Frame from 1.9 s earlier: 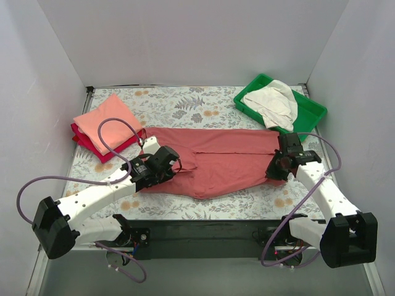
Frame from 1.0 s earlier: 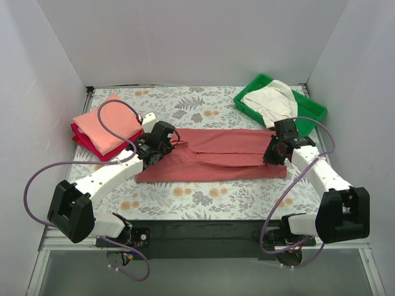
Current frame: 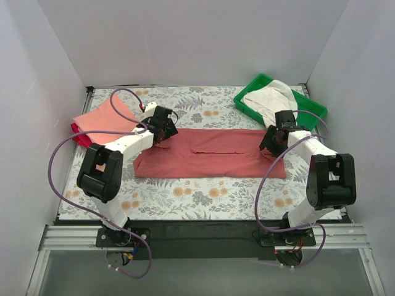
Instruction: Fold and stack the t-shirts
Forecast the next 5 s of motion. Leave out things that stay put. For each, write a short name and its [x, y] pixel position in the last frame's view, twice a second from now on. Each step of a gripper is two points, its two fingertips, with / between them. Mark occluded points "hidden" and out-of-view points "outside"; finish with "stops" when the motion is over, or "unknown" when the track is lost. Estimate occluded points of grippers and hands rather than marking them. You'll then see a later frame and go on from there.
robot's left gripper: [157, 138]/[171, 131] [157, 134]/[174, 124] [163, 152]/[180, 143] [160, 141]/[176, 132] [150, 119]/[166, 108] [169, 143]/[187, 135] [171, 140]/[188, 132] [201, 112]/[216, 104] [213, 109]/[225, 99] [209, 108]/[222, 98] [190, 94]/[208, 84]
robot's right gripper: [261, 149]/[272, 155] [253, 148]/[272, 153] [245, 159]/[263, 161] [256, 157]/[275, 160] [262, 156]/[282, 159] [247, 143]/[265, 144] [243, 152]/[261, 153] [215, 188]/[231, 184] [196, 202]/[209, 194] [198, 198]/[213, 188] [221, 177]/[240, 172]

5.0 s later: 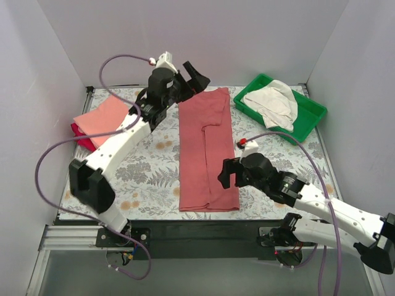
dusty red t-shirt: [207, 151] [207, 151] [207, 151] [207, 151] [207, 151] [207, 152] [206, 155] [206, 149] [207, 138] [207, 132] [206, 131]
robot's left gripper: [192, 90]/[210, 80] [174, 177]/[192, 168] [173, 204]/[189, 197] [180, 212]/[186, 210] [181, 207]/[184, 206] [180, 207]/[181, 207] [178, 214]/[179, 214] [184, 193]/[185, 193] [186, 160]/[187, 160] [182, 136]/[183, 136] [182, 133]/[183, 133]
robot's right gripper: [218, 177]/[238, 172] [232, 184]/[251, 184] [229, 192]/[248, 191] [230, 200]/[246, 199] [228, 206]/[242, 205] [232, 208]/[235, 208] [231, 216]/[231, 216] [227, 192]/[227, 192] [228, 162]/[228, 162] [228, 143]/[228, 143] [228, 137]/[228, 137]

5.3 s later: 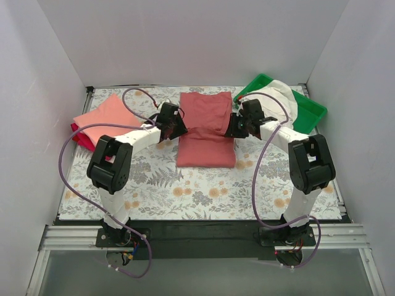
dusty red t-shirt: [206, 130] [206, 130] [206, 130] [206, 130] [206, 130] [204, 135] [204, 157] [205, 165] [206, 163] [206, 153] [206, 148]
robot's left gripper: [179, 134]/[186, 131] [175, 140]/[190, 132] [172, 164]/[184, 157] [178, 164]/[179, 164] [178, 165]/[179, 165] [176, 173]/[177, 172] [178, 202]/[179, 201] [177, 211]/[178, 211] [179, 184]/[179, 184] [177, 157]/[178, 157] [171, 133]/[172, 132]
robot's right gripper: [225, 135]/[230, 135] [222, 136]/[238, 137] [228, 162]/[243, 164] [228, 161]/[243, 164] [231, 165]/[236, 166] [232, 172]/[232, 172] [235, 201]/[235, 201] [237, 211]/[237, 211] [238, 187]/[238, 187] [239, 157]/[239, 157] [239, 136]/[239, 136]

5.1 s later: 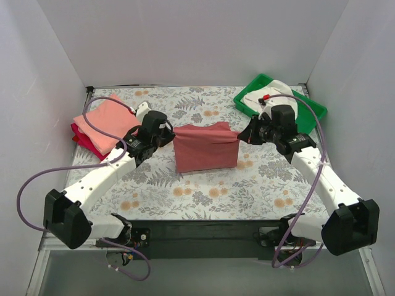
dusty red t-shirt: [206, 147] [205, 144] [204, 142] [205, 139] [207, 139] [207, 138] [207, 138] [208, 138] [203, 134] [173, 125] [147, 116]
robot's left gripper: [171, 132]/[172, 132] [170, 123]/[171, 122] [170, 122]/[171, 122] [171, 122]/[172, 121] [165, 123]/[177, 114] [168, 142]/[182, 132] [172, 146]/[187, 137] [185, 140]/[190, 138] [179, 137]/[181, 137] [145, 122]/[147, 122] [124, 102]/[126, 102]
robot's right gripper: [239, 136]/[239, 136] [236, 125]/[236, 125] [231, 120]/[231, 120] [229, 116]/[229, 116] [224, 109]/[237, 111] [233, 145]/[248, 144] [245, 162]/[262, 162] [248, 166]/[265, 166] [250, 167]/[268, 167] stops

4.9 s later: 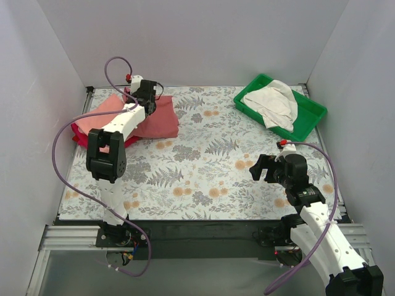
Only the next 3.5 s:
dusty red t-shirt: [152, 118] [129, 108] [125, 102] [122, 105] [116, 115] [114, 122] stops
robot's left gripper: [130, 111]/[132, 110] [116, 96]/[118, 95] [113, 85]/[115, 84] [112, 83]/[114, 83] [88, 114]/[90, 113] [88, 139]/[94, 133] [77, 126]/[91, 110] [117, 126]/[130, 109]

